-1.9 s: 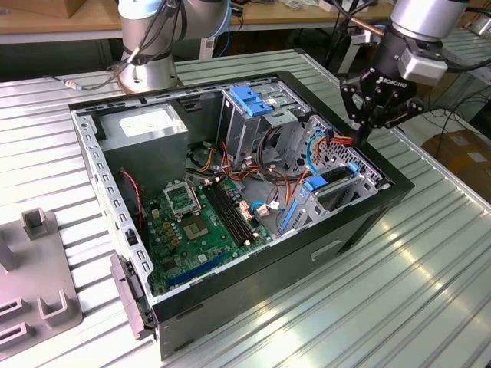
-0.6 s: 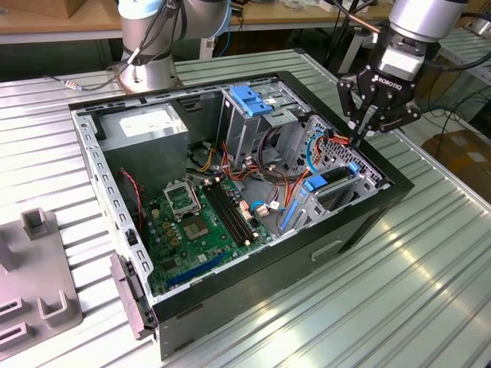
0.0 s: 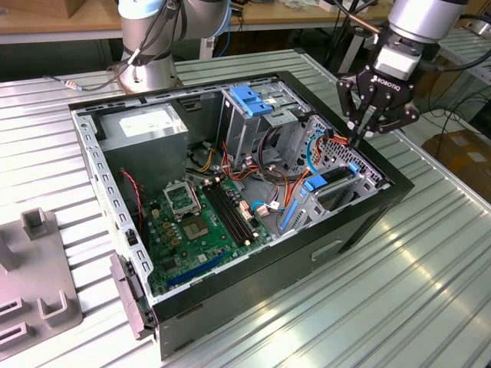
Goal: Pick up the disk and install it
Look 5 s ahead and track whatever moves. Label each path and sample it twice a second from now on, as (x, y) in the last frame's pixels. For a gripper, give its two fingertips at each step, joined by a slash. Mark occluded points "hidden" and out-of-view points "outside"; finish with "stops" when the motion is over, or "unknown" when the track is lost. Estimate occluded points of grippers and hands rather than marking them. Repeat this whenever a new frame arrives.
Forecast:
multicolored SATA power cable: (337, 140) (336, 140) (334, 141) (332, 142) (331, 143) (327, 147) (326, 148) (326, 148) (327, 150) stops
gripper: (354, 140)/(357, 142) (353, 140)/(356, 142) (349, 142)/(353, 144) (347, 143)/(351, 145) (346, 145)/(349, 147) (342, 150)/(345, 152) (338, 149)/(341, 152) (339, 152)/(342, 154) (339, 153)/(342, 156) (342, 158)/(345, 161) (342, 160)/(345, 163)

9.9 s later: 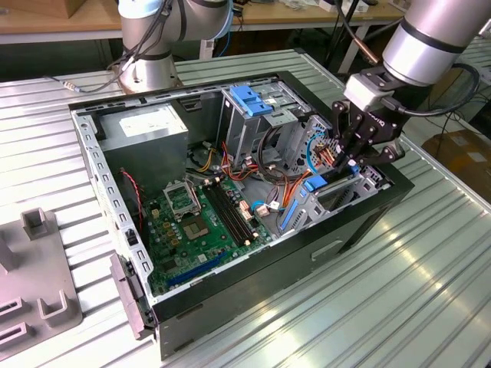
gripper: (341, 165)/(344, 168) (341, 161)/(347, 168) (343, 159)/(348, 165) (346, 162)/(346, 162) (346, 162)/(346, 162) (346, 162)/(346, 162) (346, 162)/(346, 162) (349, 156)/(349, 156) (351, 150)/(351, 150) (351, 143)/(351, 143) (342, 135)/(342, 135)

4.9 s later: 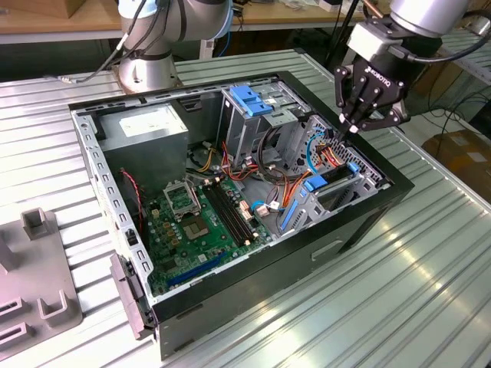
gripper: (343, 136)/(343, 136) (339, 131)/(339, 131) (335, 127)/(335, 127) (334, 126)/(334, 126) (330, 122)/(339, 130) (328, 123)/(337, 131) (325, 124)/(334, 131) (322, 124)/(331, 131) (324, 127)/(333, 134) (330, 133)/(330, 134) (330, 134)/(330, 135)

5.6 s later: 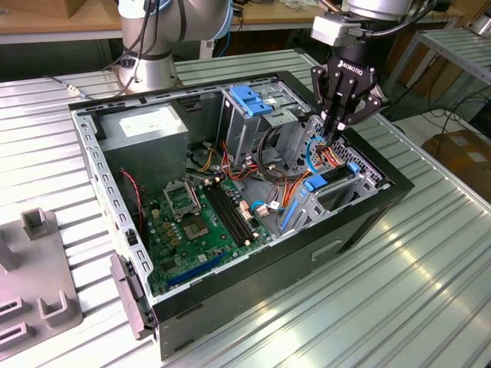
gripper: (329, 135)/(336, 139) (333, 139)/(339, 143) (335, 144)/(338, 145) (336, 146)/(339, 148) (334, 150)/(337, 151) (335, 152)/(338, 154) (335, 152)/(338, 154) (335, 155)/(338, 157) (338, 160)/(341, 162) stops

